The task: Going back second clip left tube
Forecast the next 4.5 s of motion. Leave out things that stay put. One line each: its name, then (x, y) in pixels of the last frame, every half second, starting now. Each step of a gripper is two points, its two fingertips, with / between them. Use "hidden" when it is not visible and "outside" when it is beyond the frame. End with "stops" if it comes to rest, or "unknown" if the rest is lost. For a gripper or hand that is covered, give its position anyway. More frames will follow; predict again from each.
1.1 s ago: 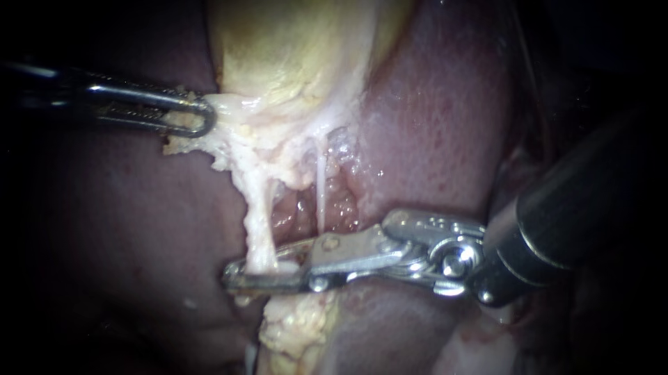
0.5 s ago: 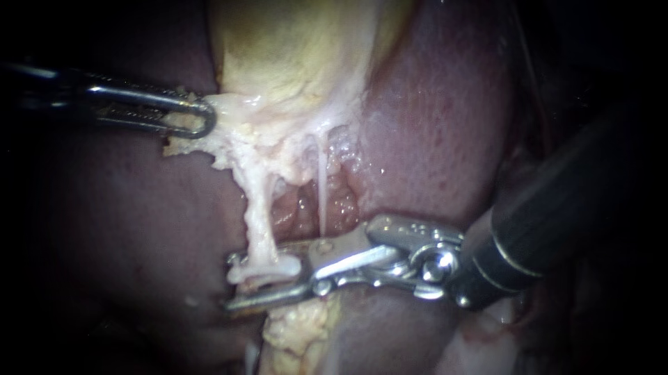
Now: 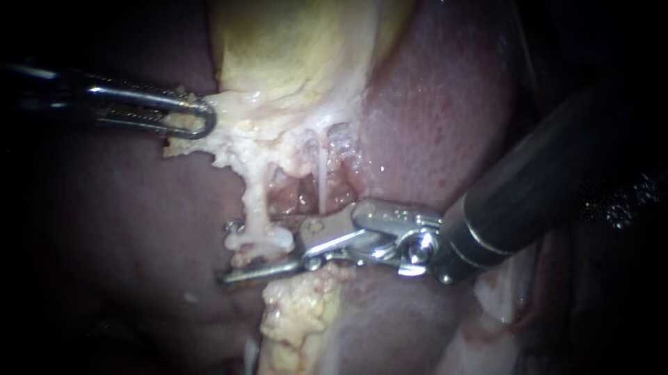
white surgical clip: (259, 240) (262, 233) (268, 230) (275, 230) (276, 233) (263, 240) (270, 234) (273, 237) (275, 240) (277, 243)
thick white tissue tube: (256, 216) (261, 212) (268, 211) (275, 210) (275, 211) (259, 215) (265, 214) stops
right gripper: (227, 227)/(218, 278) (234, 216)/(225, 266) (244, 210)/(237, 260) (259, 207)/(253, 256) (259, 212)/(252, 261) (222, 226)/(216, 277) (257, 202)/(255, 256) (307, 188)/(307, 246) (357, 185)/(358, 248) (397, 182)/(400, 249)

